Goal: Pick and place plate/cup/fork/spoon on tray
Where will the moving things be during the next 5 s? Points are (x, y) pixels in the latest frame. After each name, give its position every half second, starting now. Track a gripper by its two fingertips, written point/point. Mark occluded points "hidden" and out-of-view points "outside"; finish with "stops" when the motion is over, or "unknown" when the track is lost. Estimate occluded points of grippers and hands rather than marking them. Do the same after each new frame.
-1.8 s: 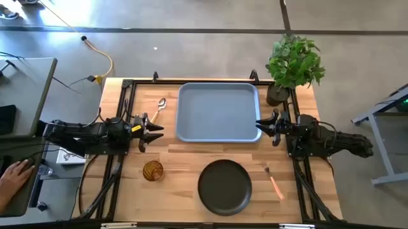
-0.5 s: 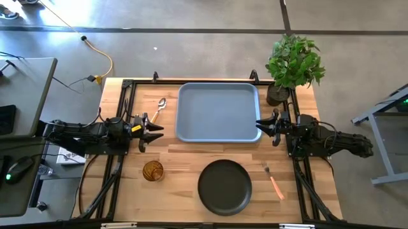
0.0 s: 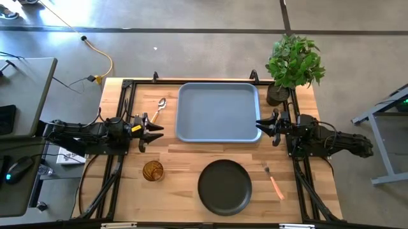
robot's left gripper: (164, 130)/(164, 135) (164, 130)/(164, 135) (164, 130)/(164, 135) (164, 130)/(164, 134) (164, 127)/(164, 130) (163, 122)/(162, 125) (161, 113)/(160, 117) (179, 114)/(181, 120) (198, 122)/(201, 128) (206, 136)/(208, 142) (210, 148)/(212, 154)

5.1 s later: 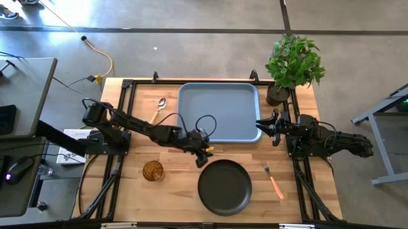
black round plate: (224, 188) (224, 188) (224, 188) (224, 188) (224, 188) (222, 185) (225, 173) (228, 157) (223, 135) (217, 113) (214, 111)
robot's left gripper: (210, 149)/(212, 155) (209, 154)/(211, 161) (209, 158)/(211, 164) (209, 158)/(211, 164) (208, 161)/(210, 167) (210, 163)/(211, 165) (215, 159)/(216, 159) (217, 131)/(217, 131) (206, 103)/(206, 103) (198, 100)/(198, 100) (195, 102)/(195, 102)

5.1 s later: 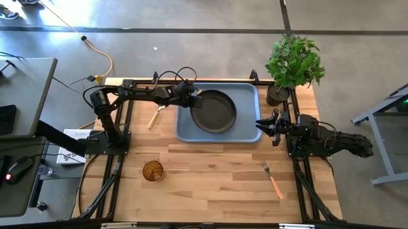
robot's left gripper: (194, 102)/(195, 102) (195, 102)/(195, 102) (197, 105)/(197, 105) (195, 105)/(197, 105) (195, 106)/(198, 106) (193, 100)/(196, 101) (194, 92)/(197, 93) (195, 89)/(197, 91) (194, 92)/(196, 94) (195, 95)/(197, 97) (196, 97)/(198, 100)
robot's right gripper: (256, 125)/(256, 122) (256, 125)/(256, 122) (256, 125)/(256, 122) (256, 125)/(256, 122) (256, 125)/(256, 122) (256, 125)/(256, 122) (257, 124)/(256, 122) (259, 122)/(258, 122) (272, 120)/(270, 120) (264, 138)/(266, 138) (261, 159)/(264, 158)

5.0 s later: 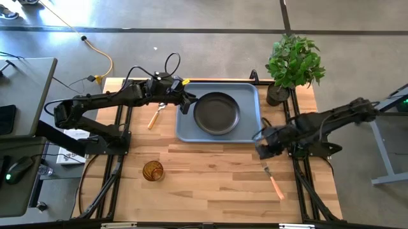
fork with orange handle: (273, 181) (273, 181) (273, 181) (273, 181) (273, 181) (272, 182) (270, 182) (261, 180) (249, 166) (235, 144) (235, 120)
robot's right gripper: (261, 159)/(264, 158) (270, 177)/(273, 176) (272, 183)/(278, 180) (270, 183)/(275, 180) (270, 183)/(275, 180) (270, 184)/(273, 182) (272, 183)/(272, 183) (264, 183)/(264, 183) (246, 168)/(246, 168) (233, 144)/(233, 144) (232, 121)/(232, 121)

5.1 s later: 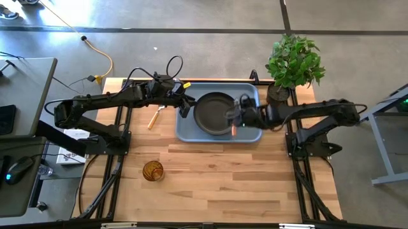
fork with orange handle: (236, 115) (245, 106) (246, 113) (247, 114) (245, 118) stops
robot's left gripper: (195, 100)/(197, 103) (195, 100)/(197, 103) (194, 100)/(196, 103) (193, 101)/(195, 104) (193, 101)/(195, 104) (193, 101)/(195, 104) (193, 101)/(195, 104) (193, 101)/(195, 104) (193, 101)/(195, 104) (189, 100)/(192, 103) (176, 101)/(179, 105)
robot's right gripper: (235, 115)/(235, 115) (245, 107)/(245, 107) (246, 113)/(246, 113) (245, 115)/(245, 115) (244, 119)/(244, 119) (243, 119)/(245, 119) (243, 120)/(246, 120) (244, 121)/(246, 121) (244, 120)/(246, 120) (243, 117)/(245, 117) (241, 113)/(243, 113)

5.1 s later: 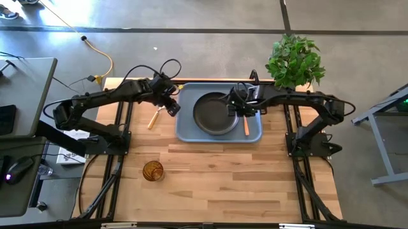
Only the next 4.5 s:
spoon with light orange handle: (157, 113) (157, 113) (157, 113) (157, 113) (157, 113) (158, 113) (163, 113) (170, 107) (176, 109) (182, 110)
robot's left gripper: (172, 101)/(176, 105) (154, 112)/(160, 115) (152, 115)/(158, 118) (151, 117)/(157, 119) (153, 118)/(156, 119) (154, 118)/(155, 119) (161, 119)/(162, 119) (168, 113)/(170, 113) (172, 110)/(173, 111) (181, 117)/(183, 118)

